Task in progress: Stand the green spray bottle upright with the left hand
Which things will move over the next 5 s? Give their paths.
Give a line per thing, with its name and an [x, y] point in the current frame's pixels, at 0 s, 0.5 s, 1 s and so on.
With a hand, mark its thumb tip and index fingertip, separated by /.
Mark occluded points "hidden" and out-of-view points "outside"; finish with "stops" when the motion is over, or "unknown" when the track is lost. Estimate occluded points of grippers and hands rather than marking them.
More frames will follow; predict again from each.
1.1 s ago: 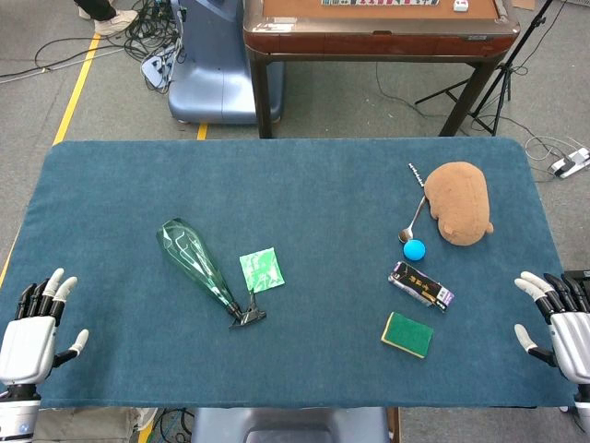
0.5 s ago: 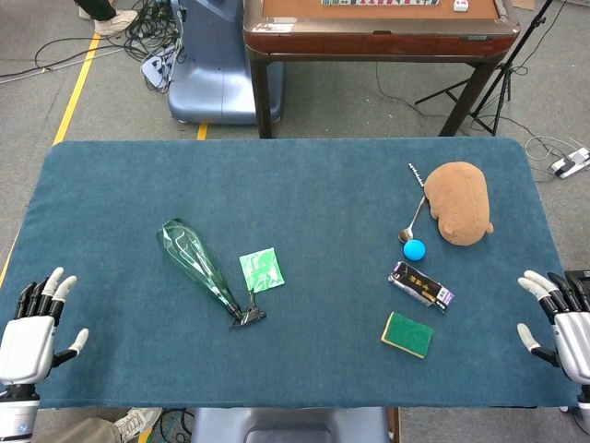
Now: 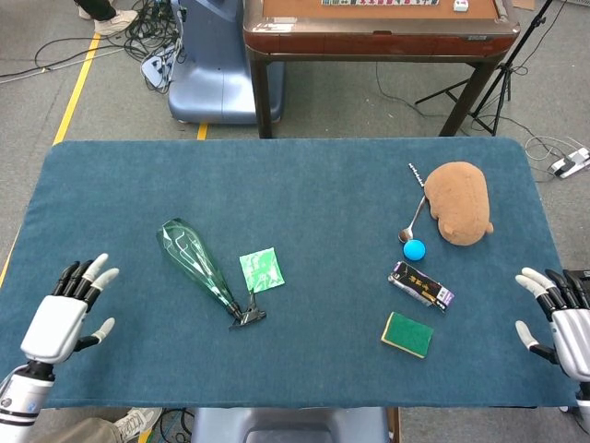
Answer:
green spray bottle: [202, 268] [202, 268] [202, 268] [202, 268] [203, 267] [211, 261] [218, 245] [211, 235] [206, 233] [199, 229] [201, 231]
left robot hand: [112, 320]/[117, 270] [171, 310]/[196, 275] [205, 302]/[233, 280] [220, 297]/[238, 282] [222, 296]/[237, 281] [222, 285]/[238, 269] [224, 257]/[228, 230] [210, 235]/[201, 204] [203, 237]/[191, 204] [193, 244]/[174, 195] [179, 251]/[164, 198]
right robot hand: [518, 322]/[516, 278] [517, 322]/[516, 277] [521, 324]/[519, 278] [524, 325]/[523, 280] [527, 327]/[527, 282] [531, 329]/[531, 284] stops

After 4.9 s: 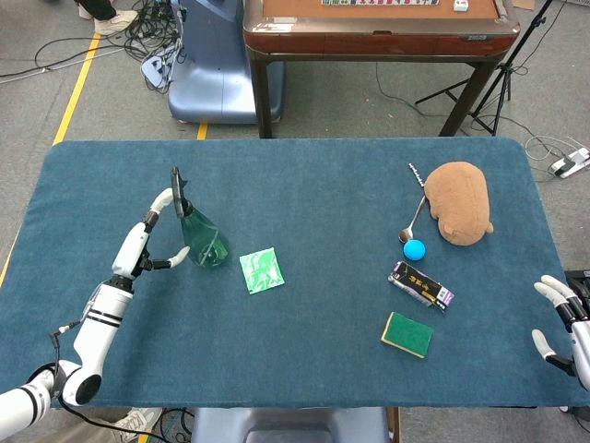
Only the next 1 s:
left robot hand: [188, 248]/[172, 195] [144, 262]/[128, 209] [110, 296]/[96, 243]
right robot hand: [535, 331]/[536, 285] [532, 330]/[532, 283] [512, 328]/[509, 283]

